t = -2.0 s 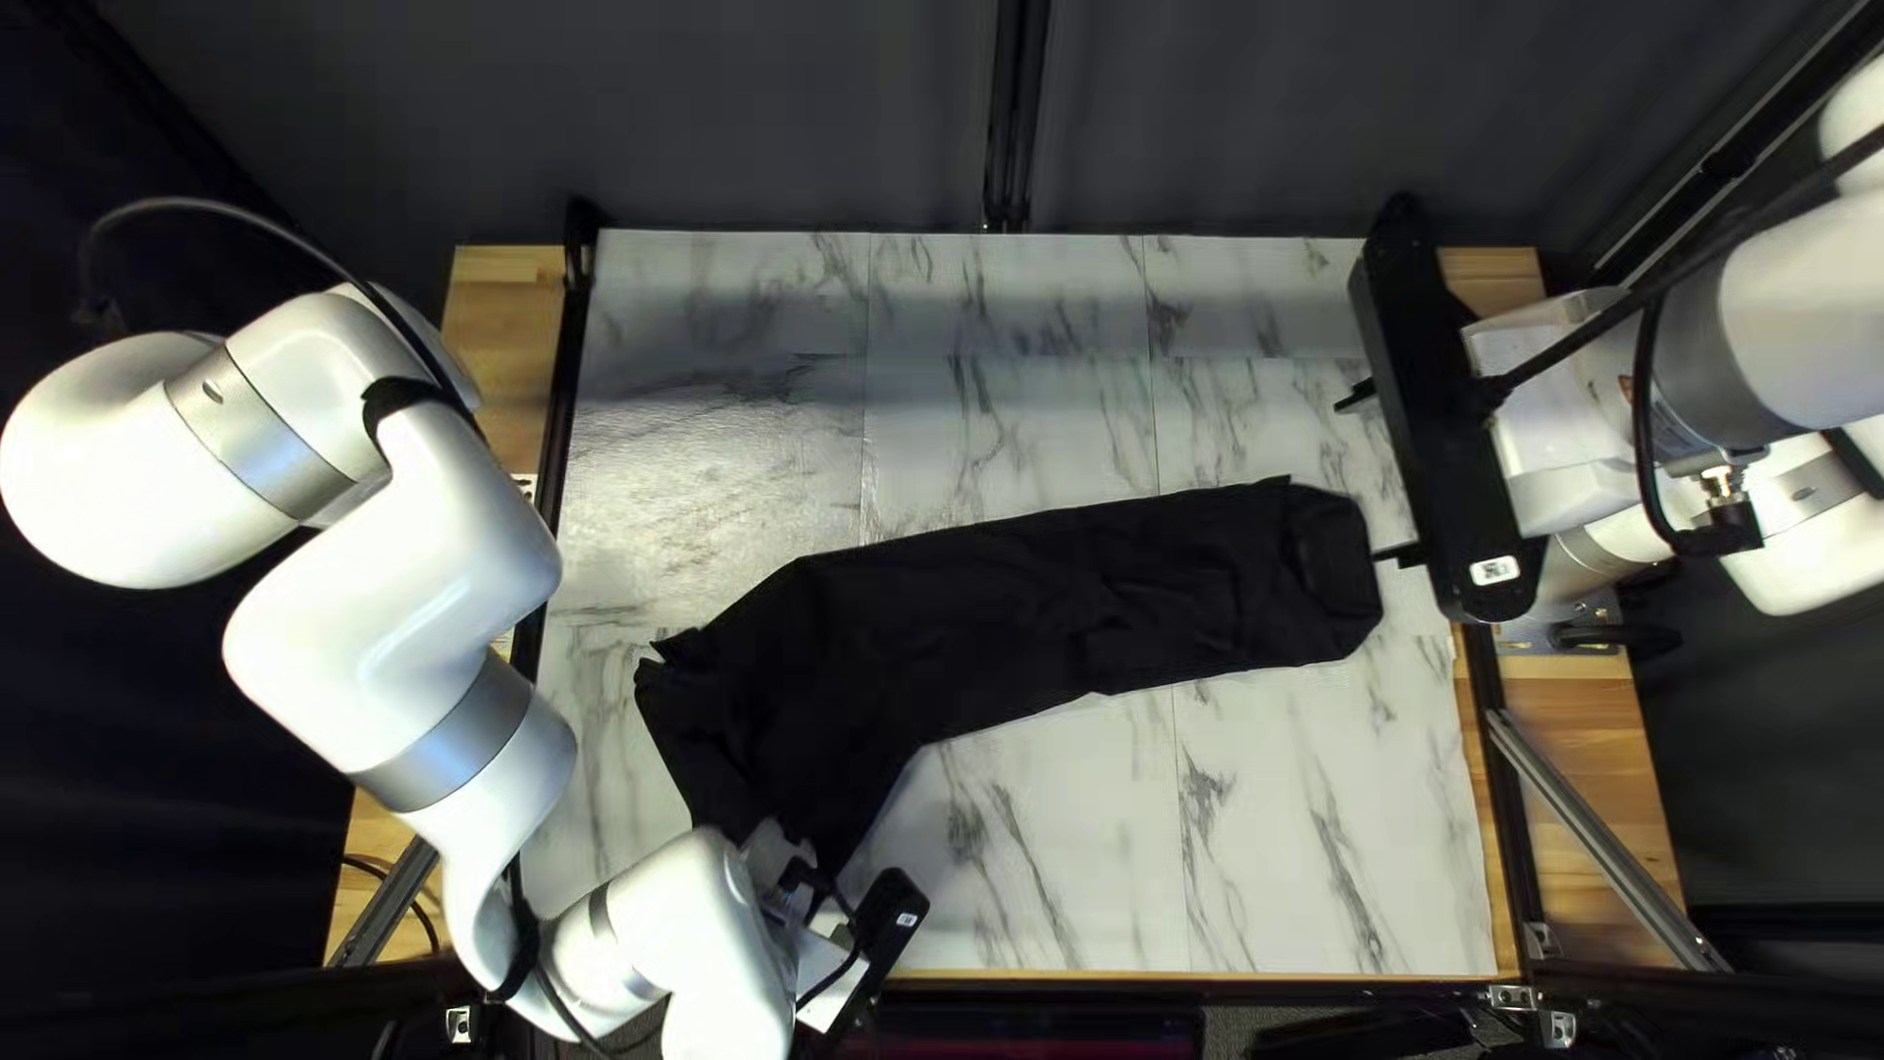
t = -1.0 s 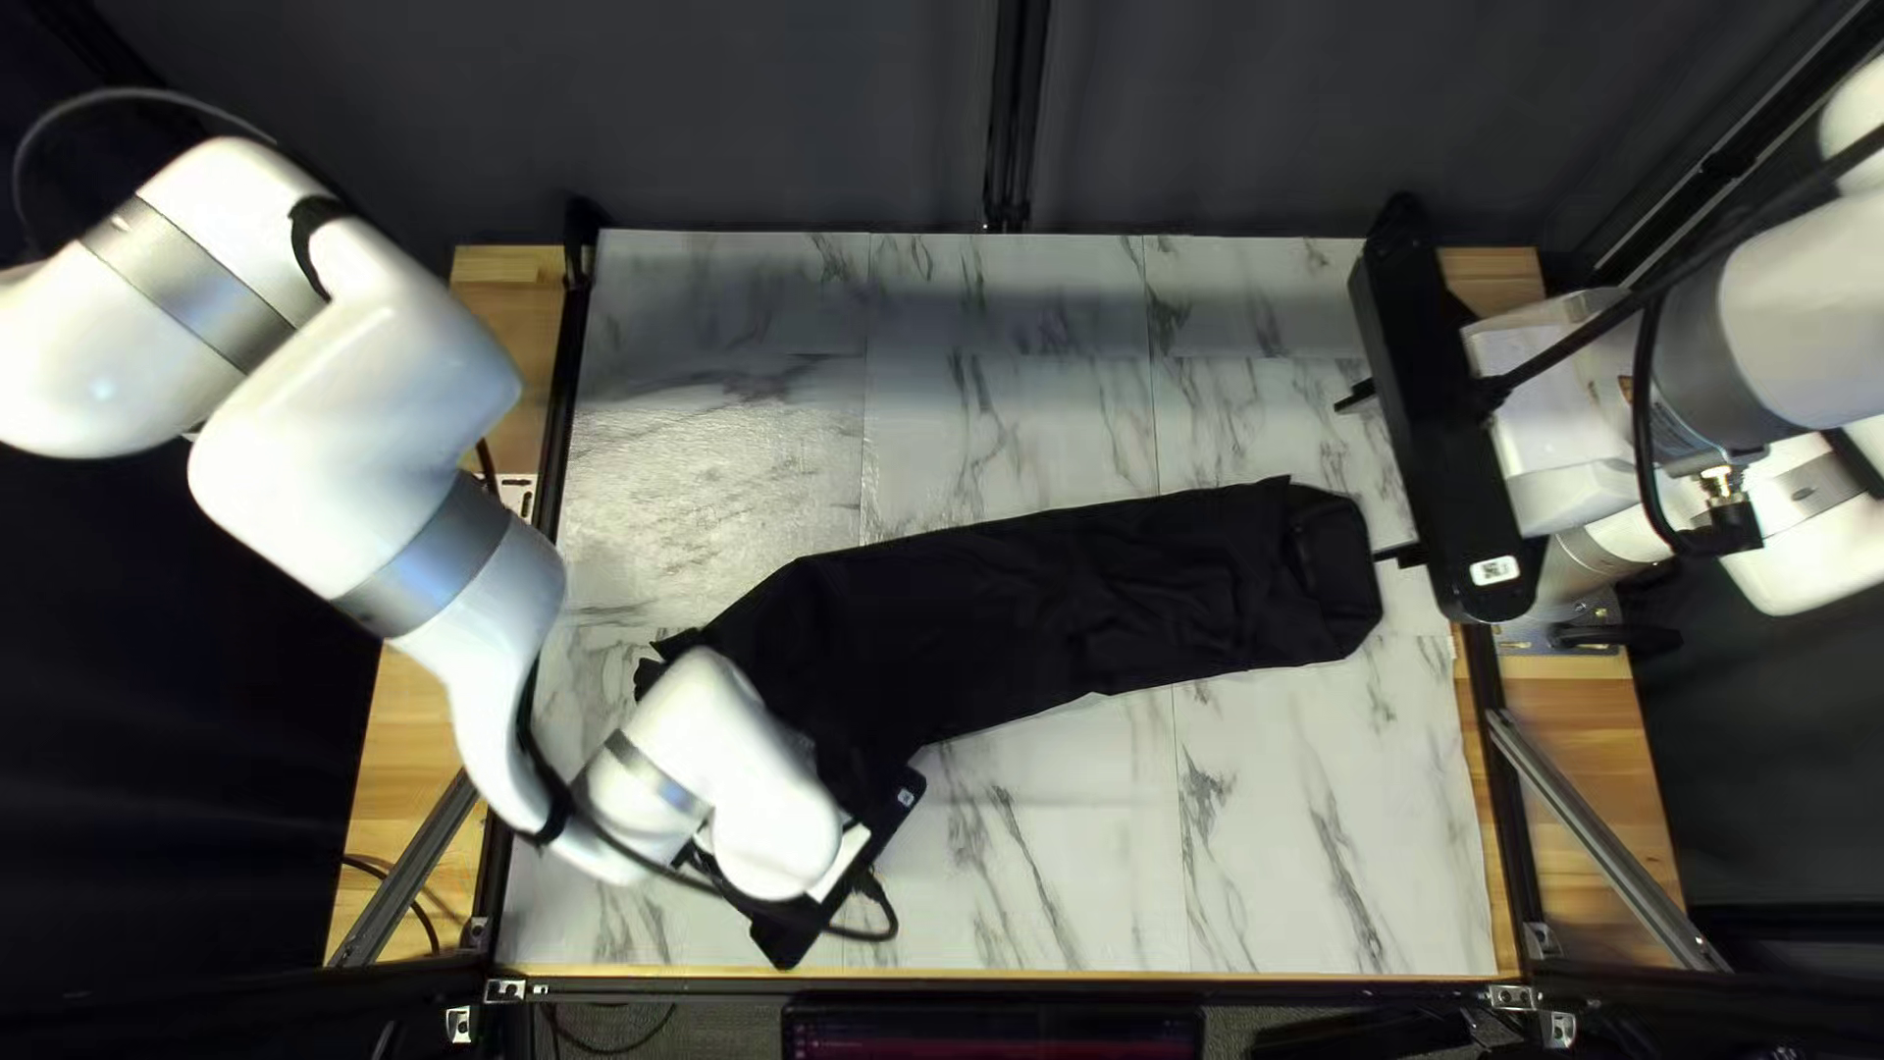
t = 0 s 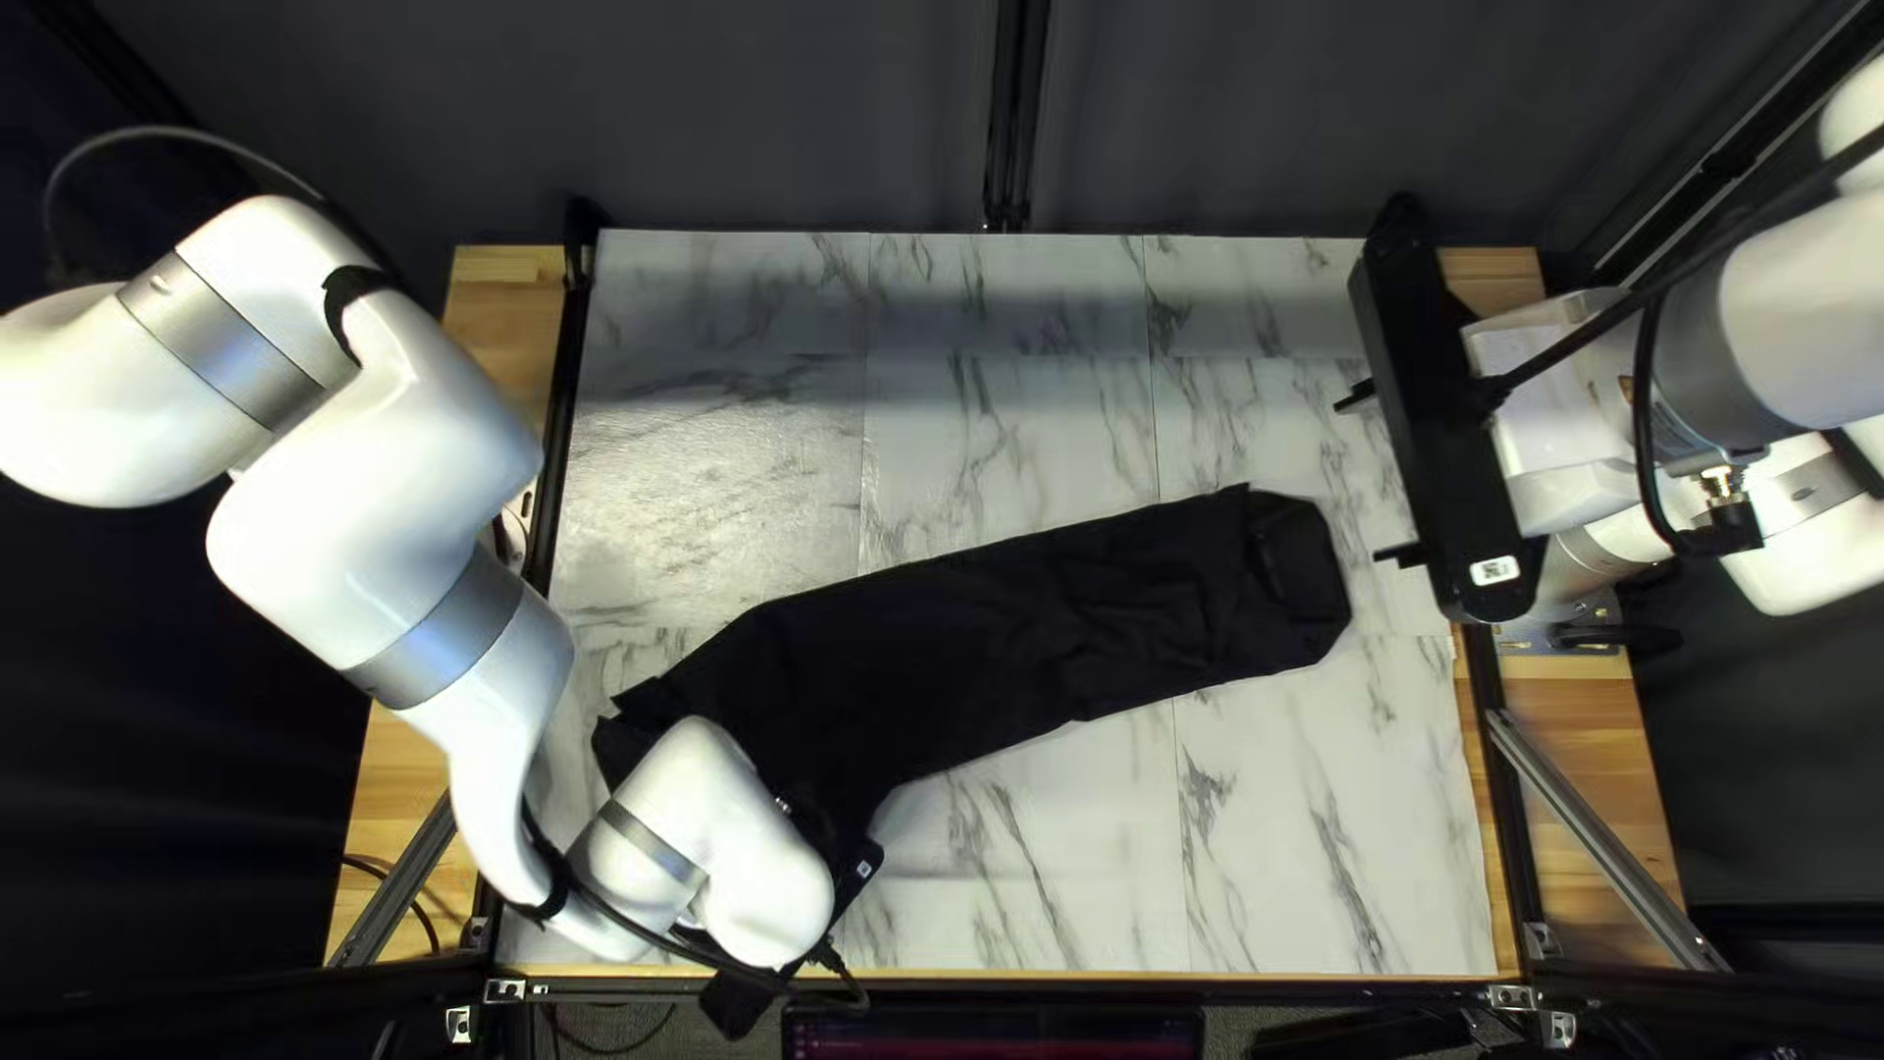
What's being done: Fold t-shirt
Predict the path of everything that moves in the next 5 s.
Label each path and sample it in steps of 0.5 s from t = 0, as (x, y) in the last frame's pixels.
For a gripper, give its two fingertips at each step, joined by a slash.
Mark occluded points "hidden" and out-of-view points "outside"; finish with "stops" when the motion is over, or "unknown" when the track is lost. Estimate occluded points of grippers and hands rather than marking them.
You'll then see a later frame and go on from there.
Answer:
left gripper: (792, 925)/(783, 933) (799, 930)/(775, 955) (798, 939)/(756, 982) (793, 944)/(740, 998) (822, 918)/(769, 973) (813, 927)/(760, 981) (813, 926)/(762, 984) (813, 925)/(764, 987) (810, 928)/(767, 986) (794, 949)/(779, 968) (792, 951)/(780, 966)

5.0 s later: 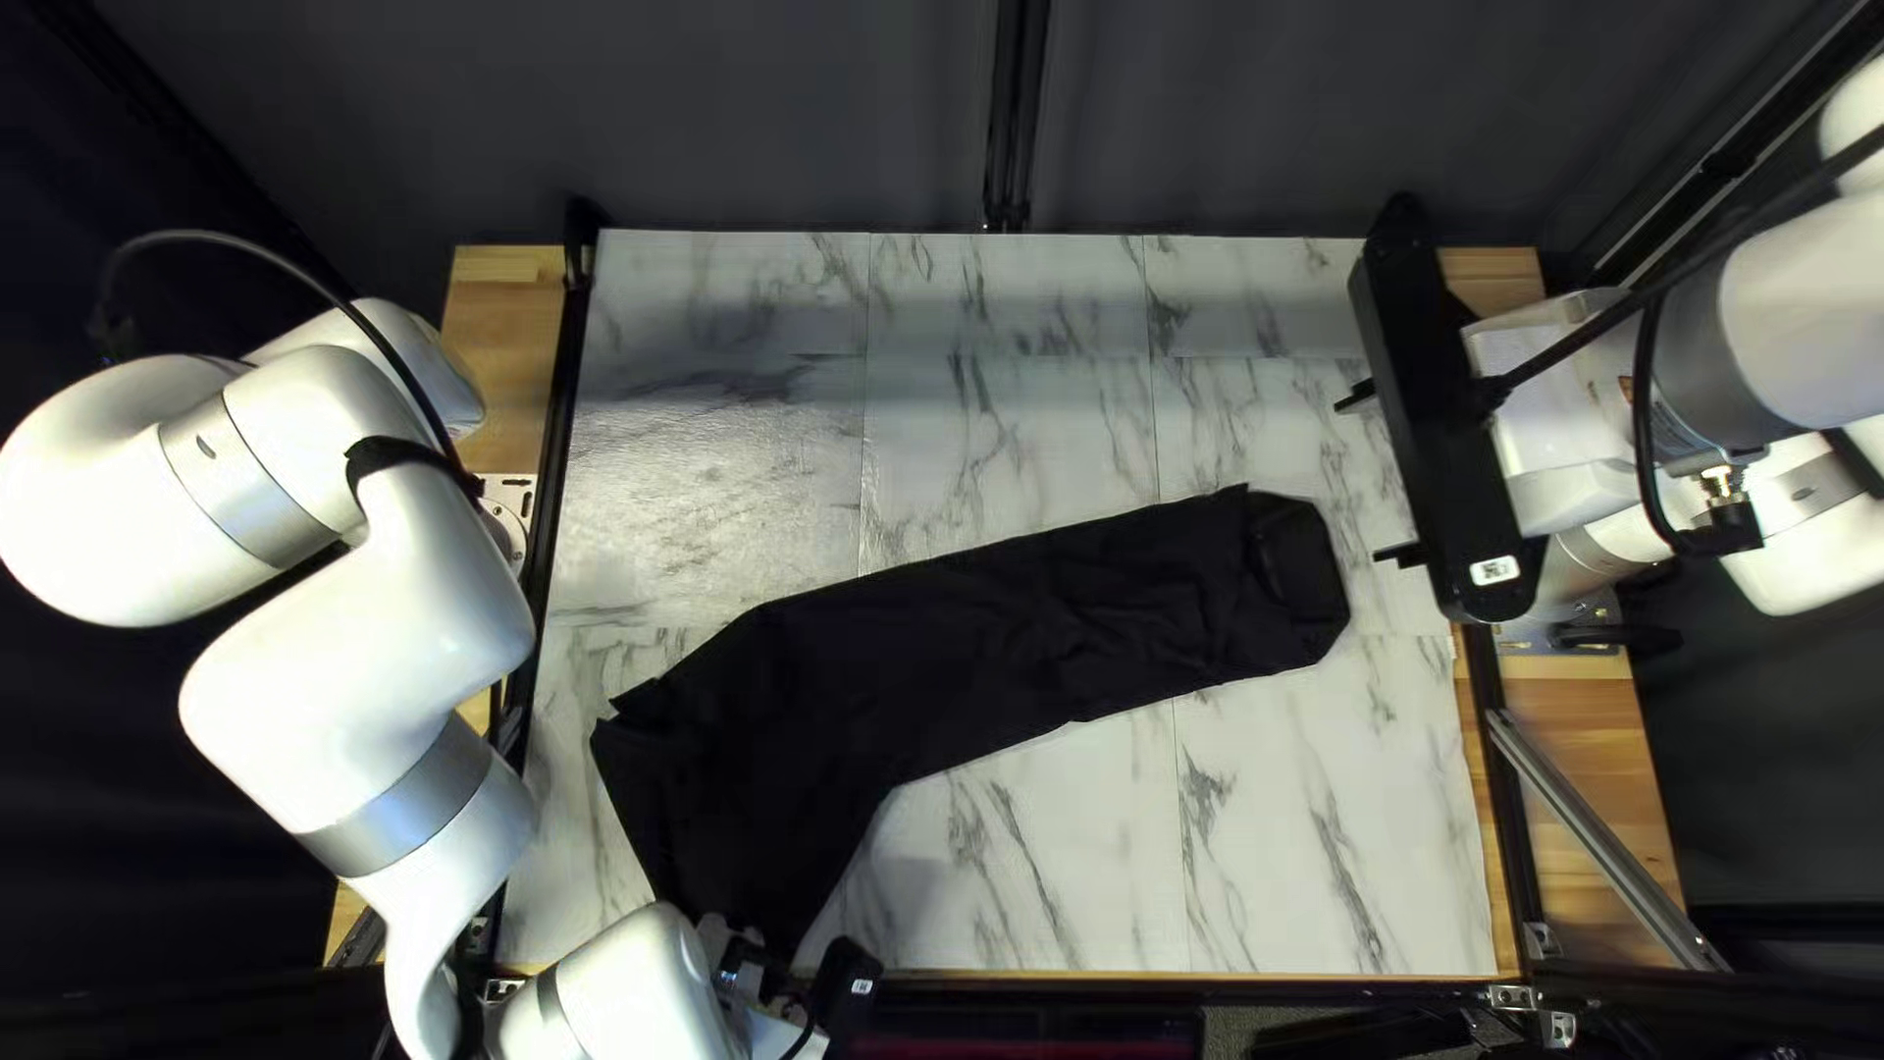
left gripper: (792, 951)/(780, 966) (819, 911)/(787, 957) (836, 850)/(789, 922) (824, 721)/(777, 801) (830, 657)/(780, 739) (827, 736)/(791, 818) (792, 748)/(768, 827) (758, 744)/(748, 793) (761, 750)/(758, 764) (789, 760)/(785, 775) (796, 808)/(790, 823)

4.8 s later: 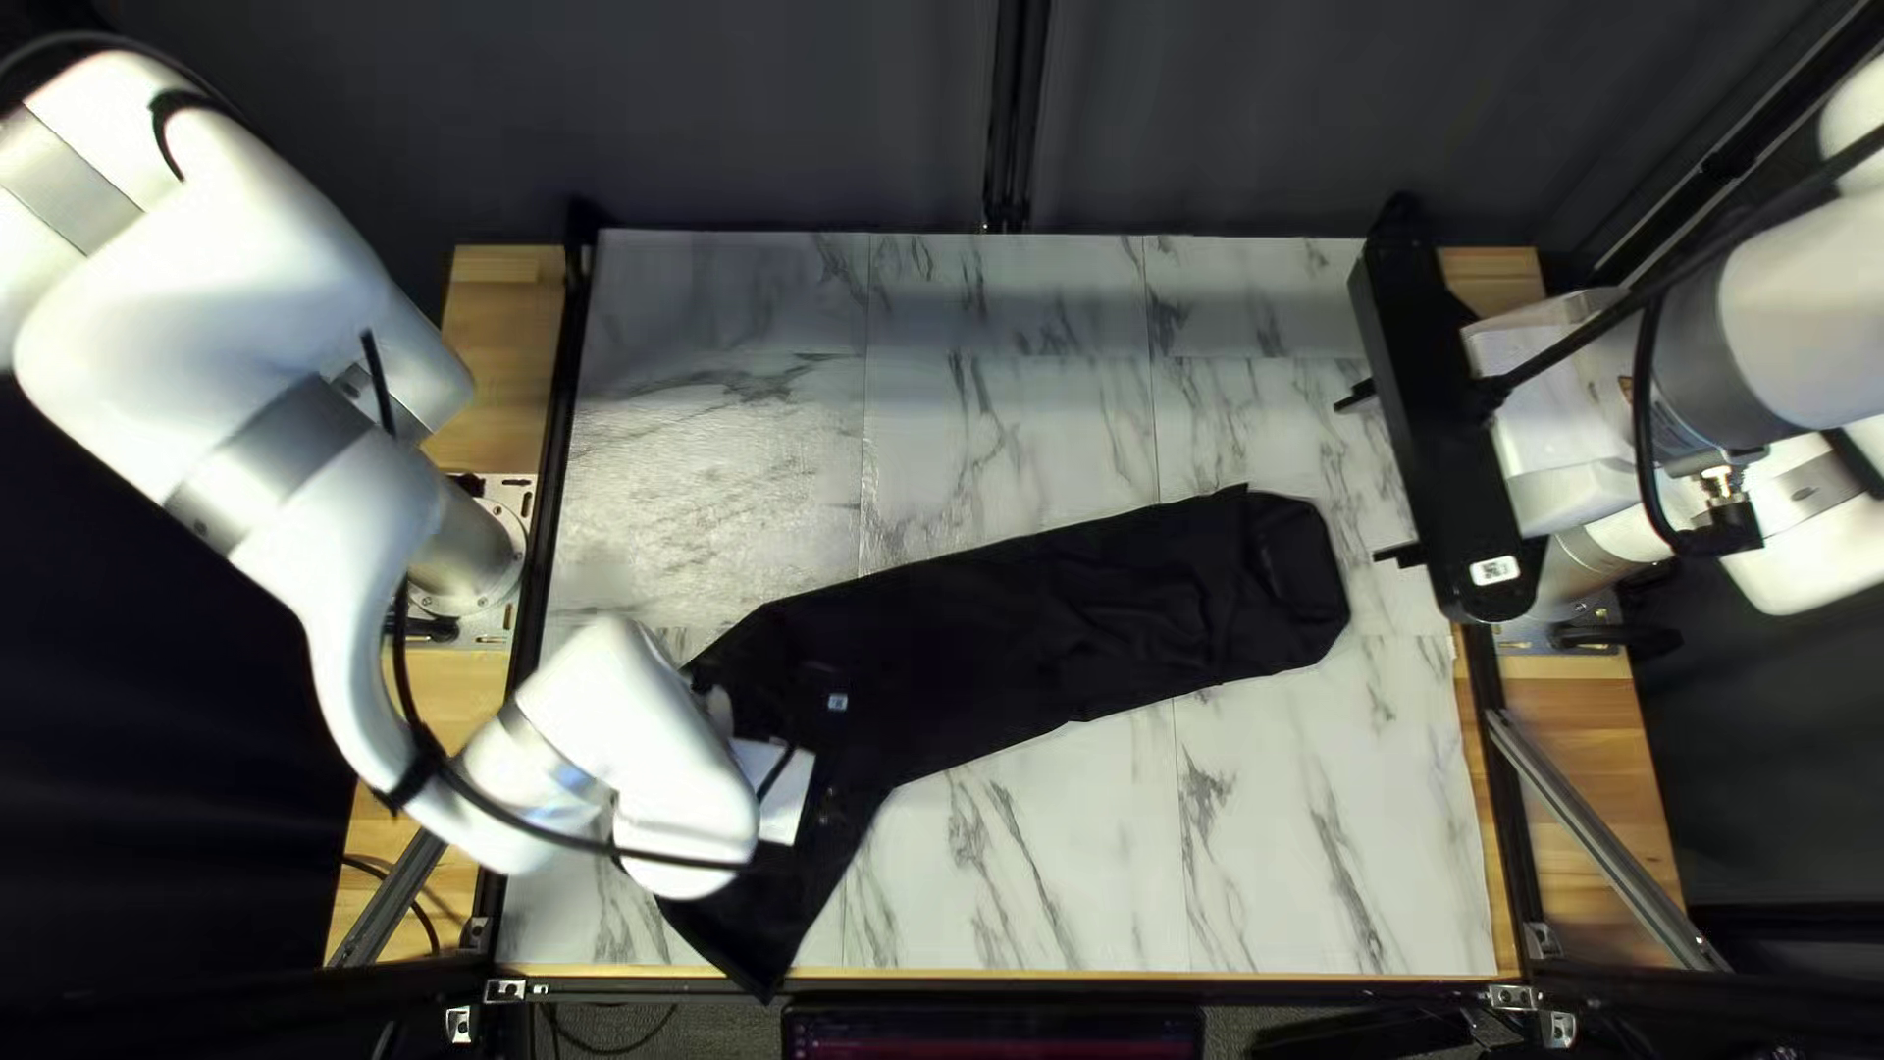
left gripper: (801, 777)/(795, 792) (789, 853)/(783, 867) (801, 897)/(794, 912) (812, 941)/(803, 956) (789, 995)/(780, 1010) (773, 979)/(764, 994) (751, 943)/(742, 958) (729, 908)/(720, 923) (700, 850)/(694, 865) (685, 818)/(682, 833) (698, 813)/(695, 827)

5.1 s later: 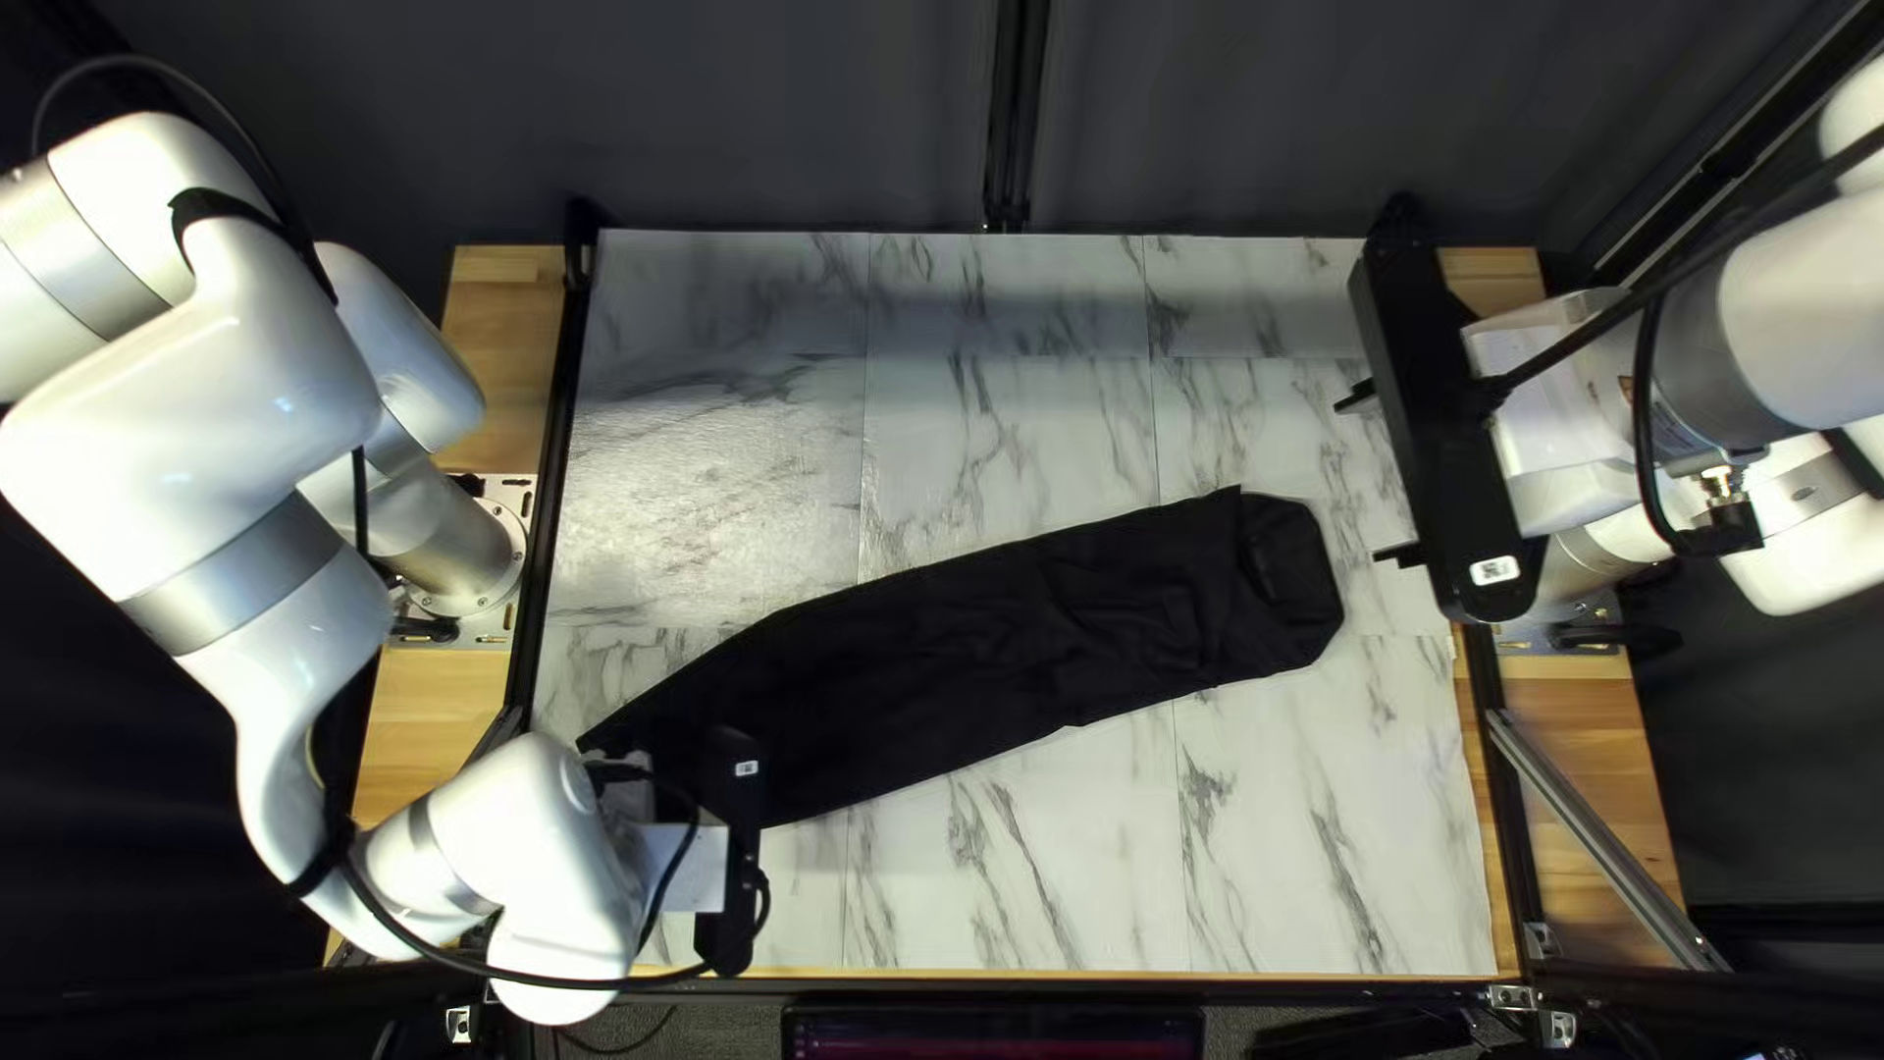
black t-shirt: (954, 665) (954, 665) (954, 665) (954, 665) (954, 665) (954, 665) (959, 663) (969, 658) (1012, 643) (1043, 634) (1050, 633)
left gripper: (701, 813)/(698, 827) (718, 823)/(698, 881) (724, 833)/(690, 902) (727, 839)/(685, 911) (724, 824)/(695, 901) (709, 817)/(692, 889) (725, 810)/(715, 855) (759, 795)/(752, 815) (881, 754)/(873, 766) (983, 740)/(972, 749) (1024, 747)/(979, 771)

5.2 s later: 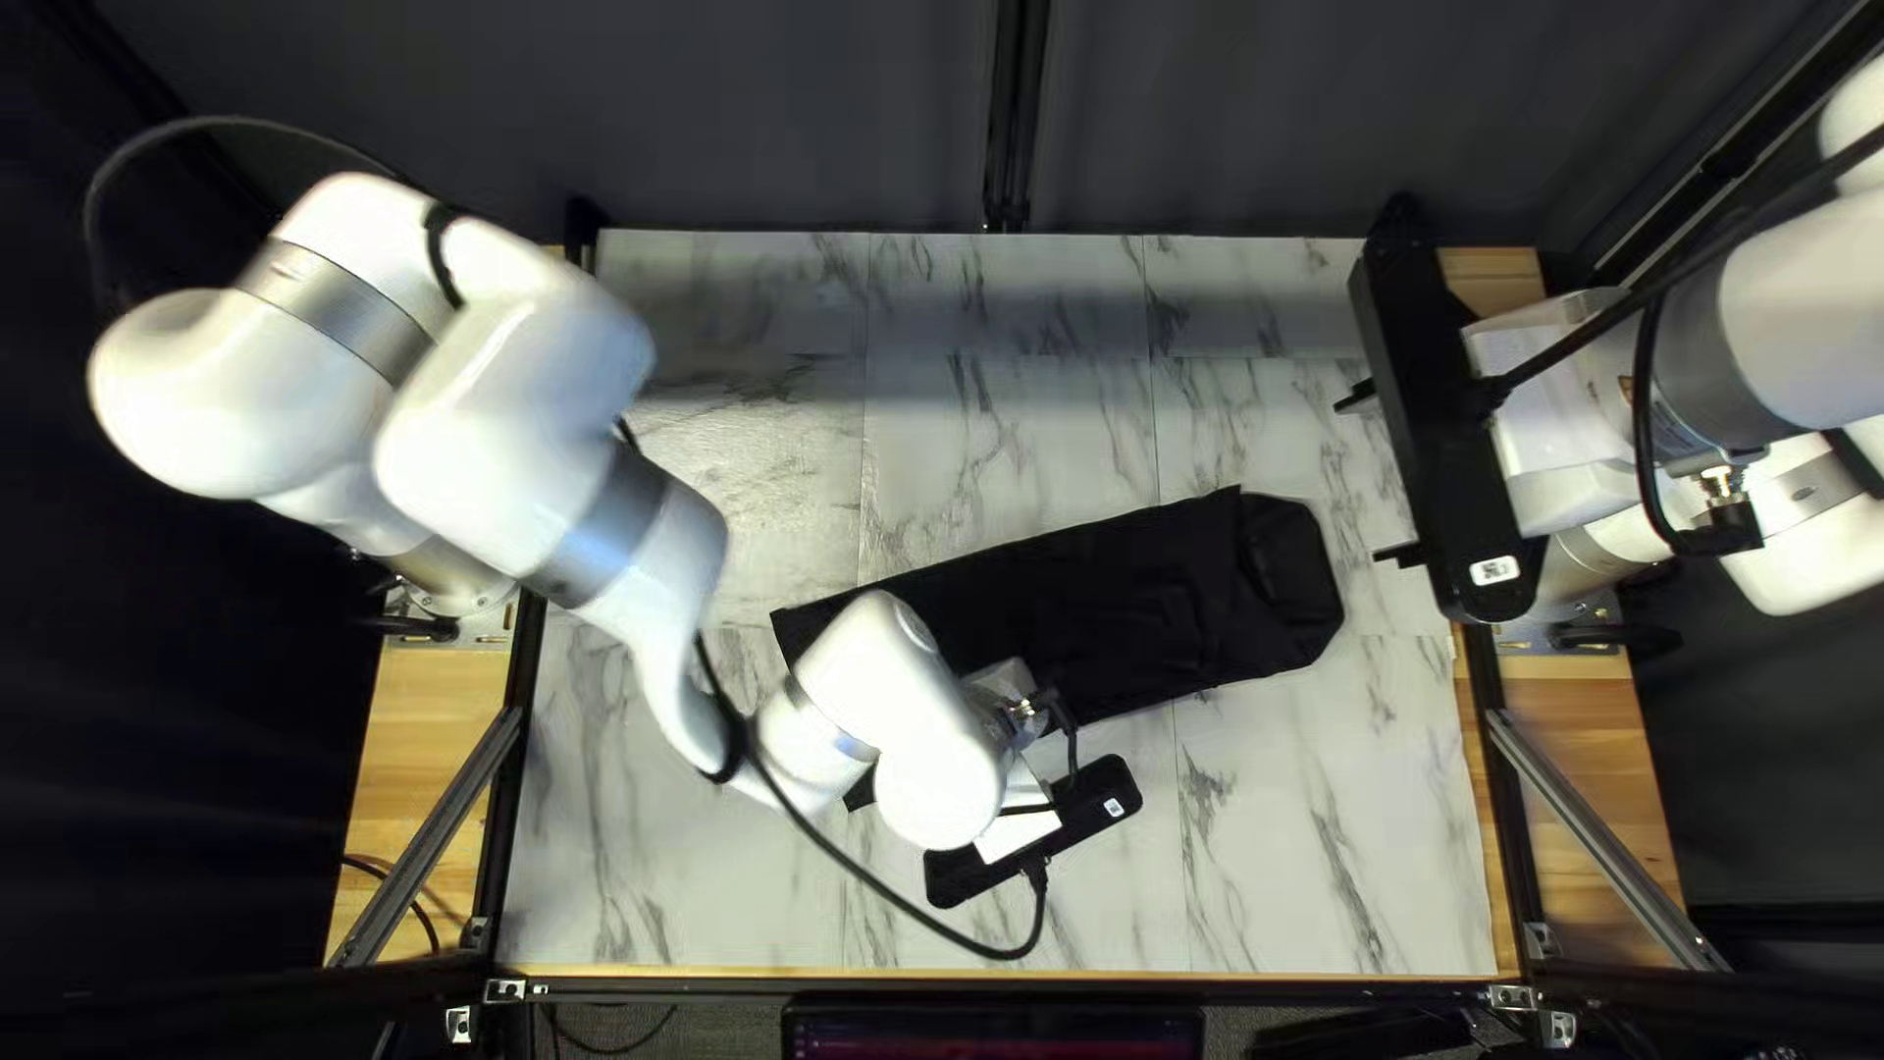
left gripper: (1036, 751)/(974, 783) (909, 785)/(847, 831) (898, 745)/(853, 809) (919, 719)/(879, 784) (938, 706)/(897, 767) (946, 697)/(897, 747) (938, 688)/(893, 717) (914, 713)/(895, 721) (957, 693)/(942, 698) (1006, 679)/(991, 684) (1019, 724)/(997, 727)

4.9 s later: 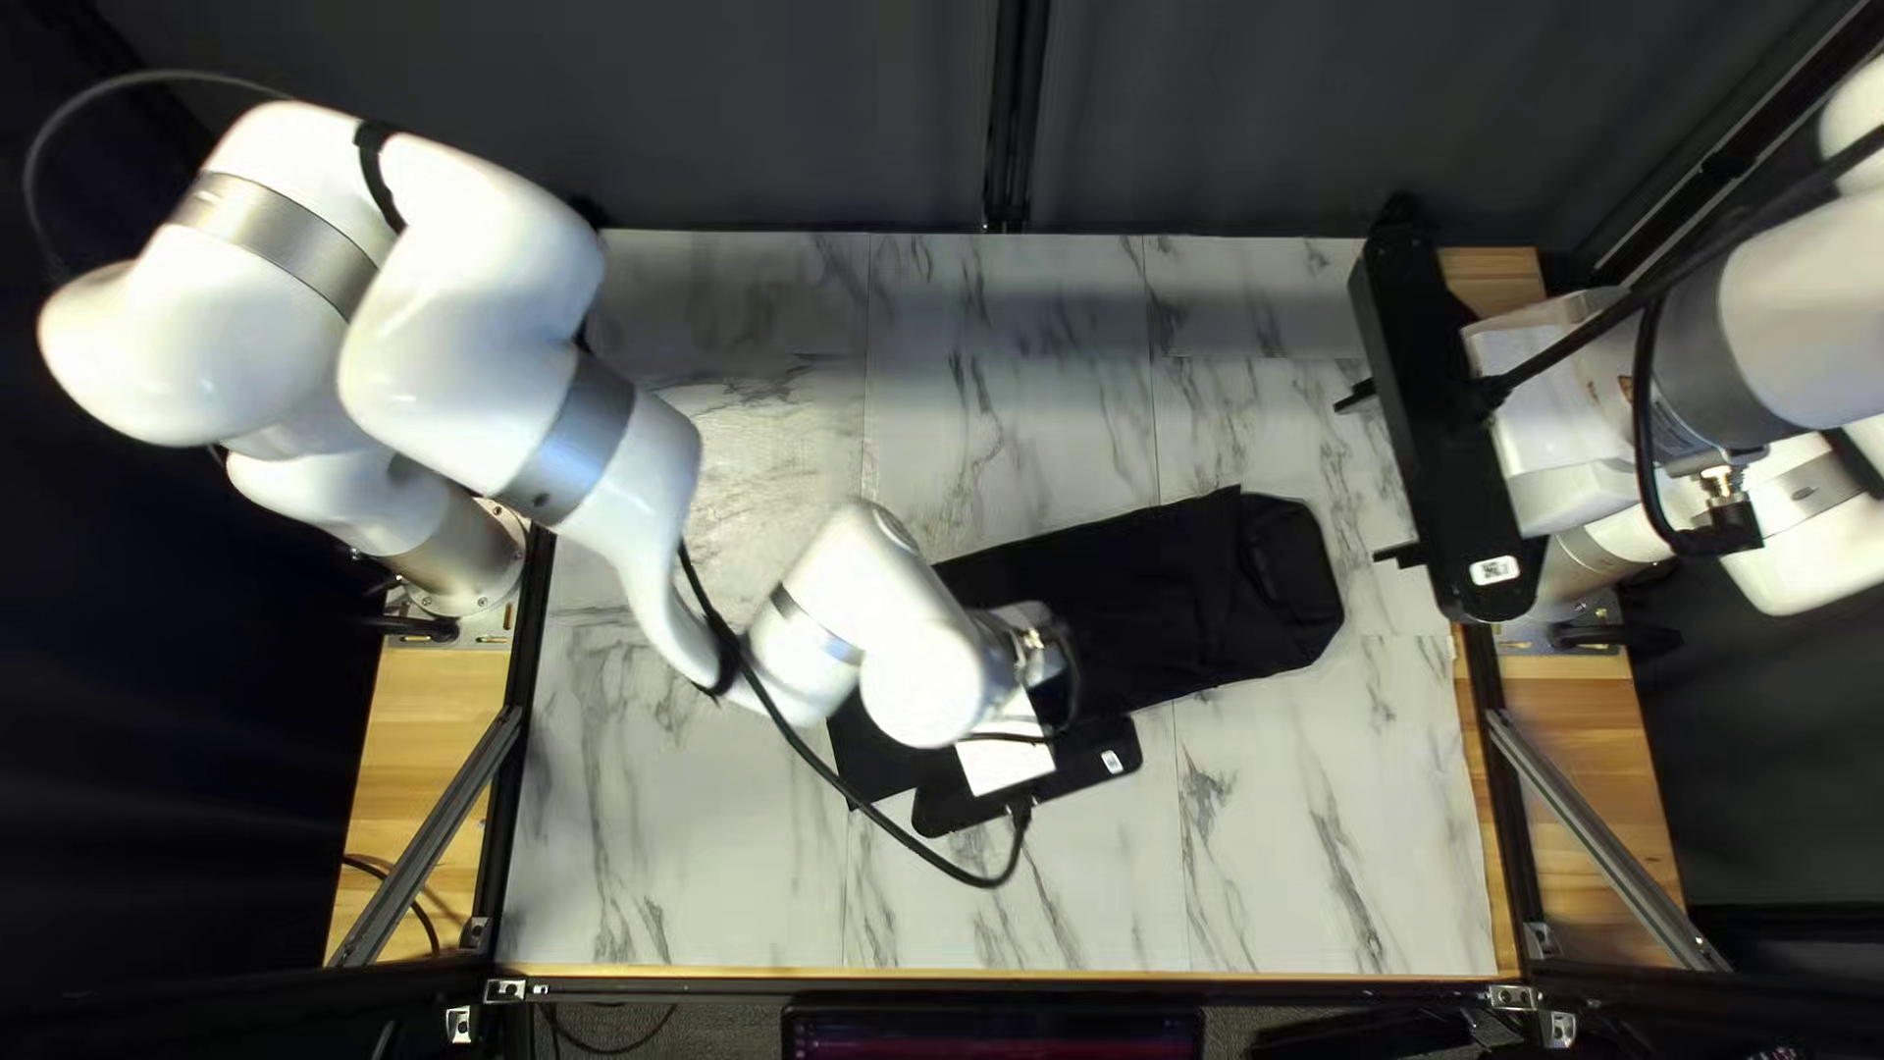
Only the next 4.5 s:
left gripper: (1016, 721)/(1001, 724) (1035, 736)/(978, 744) (1041, 725)/(970, 737) (1052, 729)/(981, 738) (1061, 728)/(991, 737) (1052, 726)/(998, 733) (1039, 725)/(1006, 730) (1029, 723)/(1014, 726) (1066, 701)/(1051, 704) (1088, 709)/(1039, 718)

